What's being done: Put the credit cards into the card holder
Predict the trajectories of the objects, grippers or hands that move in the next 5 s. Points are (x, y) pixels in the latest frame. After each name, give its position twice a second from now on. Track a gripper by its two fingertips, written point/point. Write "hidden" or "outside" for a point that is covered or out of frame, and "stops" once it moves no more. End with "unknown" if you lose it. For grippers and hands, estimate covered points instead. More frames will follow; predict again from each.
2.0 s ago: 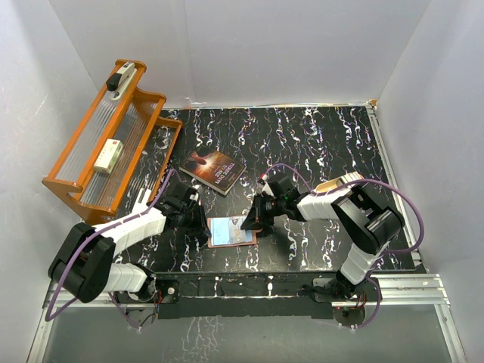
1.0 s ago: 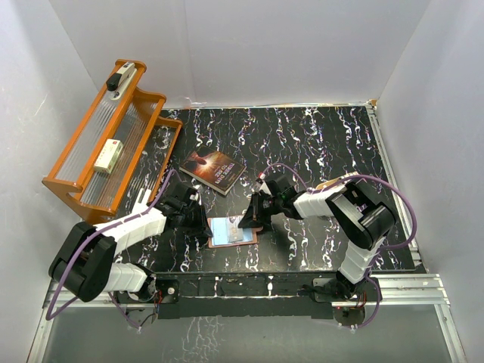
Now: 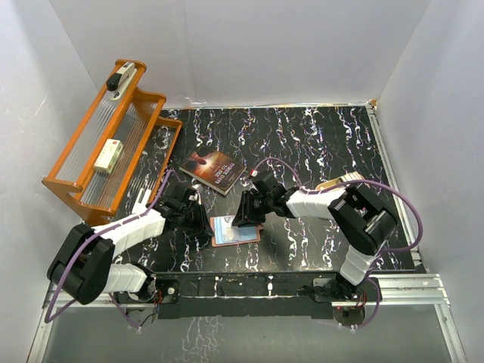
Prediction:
robot's left gripper: (212, 234)/(213, 234) (213, 234)/(214, 234) (213, 234)/(215, 233) (214, 233)/(215, 233) (214, 233)/(216, 233) (216, 233)/(217, 233) (216, 233)/(217, 232) (215, 232)/(218, 231) (212, 212)/(225, 209) (205, 210)/(227, 209) (201, 213)/(223, 216)
robot's right gripper: (233, 223)/(238, 225) (233, 228)/(236, 228) (230, 228)/(234, 229) (234, 227)/(238, 227) (231, 226)/(233, 226) (238, 223)/(240, 223) (238, 227)/(239, 227) (236, 226)/(239, 226) (256, 201)/(266, 199) (313, 172)/(328, 169) (338, 176)/(352, 172)

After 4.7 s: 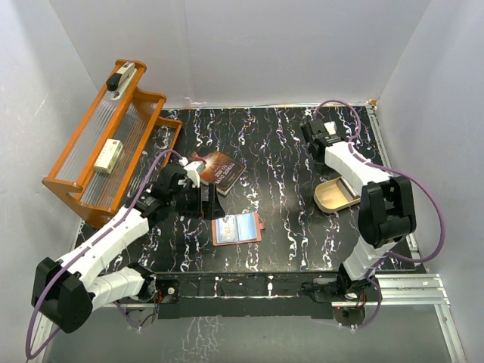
grey credit card with black stripe: (347, 188) (347, 188) (347, 188) (349, 187) (349, 185) (342, 181) (335, 176) (294, 189) (257, 202) (249, 204) (242, 207)
grey credit card with black stripe: (348, 188) (348, 188) (348, 188) (349, 186) (350, 185) (343, 181) (335, 176) (294, 189) (258, 202) (249, 204) (242, 207)
robot's left gripper: (202, 212)/(225, 214) (201, 213)/(223, 216) (200, 213)/(223, 216) (200, 213)/(223, 216) (200, 213)/(222, 216) (197, 212)/(220, 215) (195, 211)/(218, 213) (209, 211)/(226, 209) (228, 208)/(239, 203) (237, 205)/(240, 203) (237, 207)/(237, 206)
robot's right gripper: (330, 174)/(345, 171) (340, 181)/(353, 176) (344, 184)/(356, 179) (346, 182)/(355, 179) (348, 179)/(355, 177) (348, 177)/(350, 177) (338, 167)/(340, 167) (303, 162)/(305, 162) (253, 197)/(254, 197) (248, 195)/(248, 195) (248, 195)/(248, 195)

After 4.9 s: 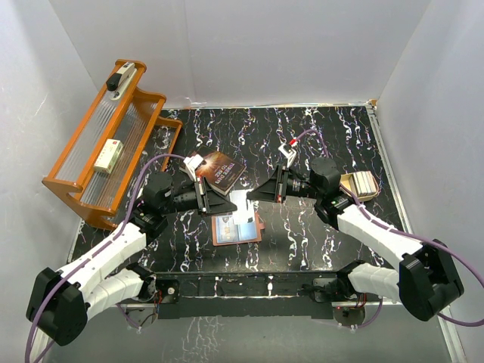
grey credit card with black stripe: (242, 206) (243, 209) (243, 210) (243, 211) (243, 211) (243, 211) (241, 210) (236, 212) (232, 220) (231, 226) (231, 228)
grey credit card with black stripe: (242, 206) (243, 209) (244, 210) (244, 211) (244, 211) (245, 212) (250, 209) (254, 208) (257, 213) (260, 218) (262, 220)
robot's left gripper: (237, 206)/(237, 206) (238, 207)/(238, 207) (238, 208)/(238, 208) (239, 207)/(239, 207) (238, 208)/(238, 208) (239, 208)/(239, 208) (236, 207)/(236, 207) (228, 208)/(229, 208) (226, 220)/(227, 219) (227, 225)/(228, 225) (228, 226)/(229, 225)
robot's right gripper: (247, 195)/(247, 195) (251, 198)/(252, 198) (255, 202)/(255, 201) (253, 201)/(254, 201) (250, 204)/(250, 204) (252, 206)/(252, 206) (257, 203)/(258, 203) (260, 200)/(261, 200) (261, 208)/(262, 208) (265, 214)/(266, 215) (267, 216)/(268, 216)

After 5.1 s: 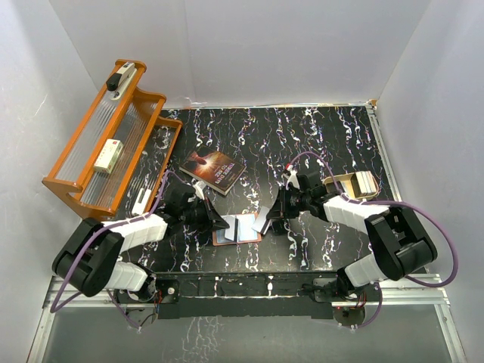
grey credit card with black stripe: (231, 228) (232, 227) (232, 227) (234, 227) (237, 228) (237, 227) (237, 227) (239, 226) stops
robot's left gripper: (228, 226)/(229, 225) (228, 225)/(229, 225) (228, 225)/(229, 224) (230, 226)/(231, 226) (233, 227)/(234, 227) (226, 227)/(234, 222) (228, 226)/(236, 221) (233, 226)/(241, 220) stops
robot's right gripper: (268, 216)/(269, 216) (270, 218)/(271, 218) (271, 221)/(272, 221) (271, 222)/(272, 222) (271, 223)/(273, 223) (275, 215)/(276, 215) (277, 216)/(278, 216) (271, 217)/(272, 217) (276, 207)/(277, 207) (272, 208)/(274, 208) (267, 217)/(269, 217)

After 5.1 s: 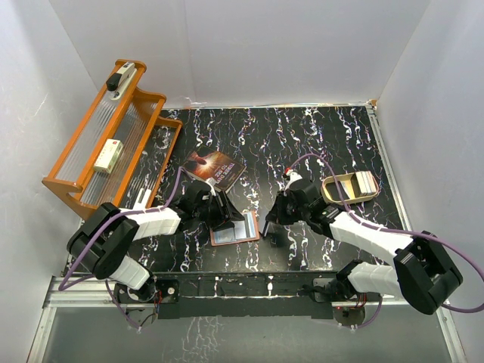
grey credit card with black stripe: (266, 225) (263, 225) (263, 225) (263, 225) (265, 221) (255, 219) (243, 220) (238, 221) (239, 222) (241, 222) (246, 218)
robot's left gripper: (235, 224)/(244, 218) (236, 225)/(245, 219) (231, 218)/(242, 213) (234, 224)/(245, 218) (234, 222)/(247, 215) (211, 215)/(225, 207) (210, 219)/(223, 210) (212, 222)/(224, 213) (215, 222)/(226, 213) (220, 217)/(228, 209) (231, 220)/(239, 212)
robot's right gripper: (266, 218)/(267, 218) (263, 220)/(265, 220) (263, 220)/(265, 220) (263, 221)/(264, 221) (267, 219)/(268, 219) (257, 211)/(258, 211) (242, 214)/(243, 214) (241, 217)/(243, 217) (243, 218)/(245, 218) (244, 218)/(246, 218) (253, 209)/(254, 208)

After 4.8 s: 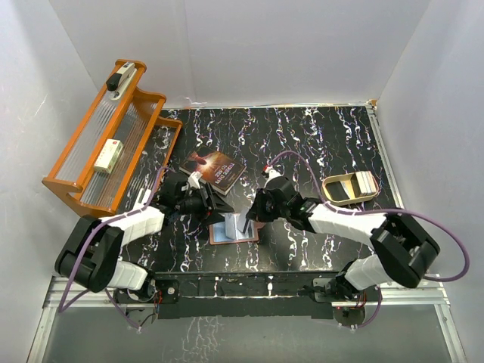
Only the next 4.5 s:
grey credit card with black stripe: (244, 221) (250, 213) (253, 209) (243, 221) (240, 223) (240, 224) (239, 227) (239, 229) stops
robot's left gripper: (226, 219)/(234, 210) (236, 217)/(244, 209) (232, 215)/(242, 208) (215, 215)/(219, 213) (213, 224)/(214, 224) (212, 228)/(214, 227) stops
robot's right gripper: (247, 215)/(249, 215) (263, 199)/(265, 199) (254, 205)/(256, 205) (242, 220)/(243, 220) (241, 217)/(242, 217) (242, 219)/(243, 219) (241, 220)/(242, 220) (241, 225)/(242, 225) stops

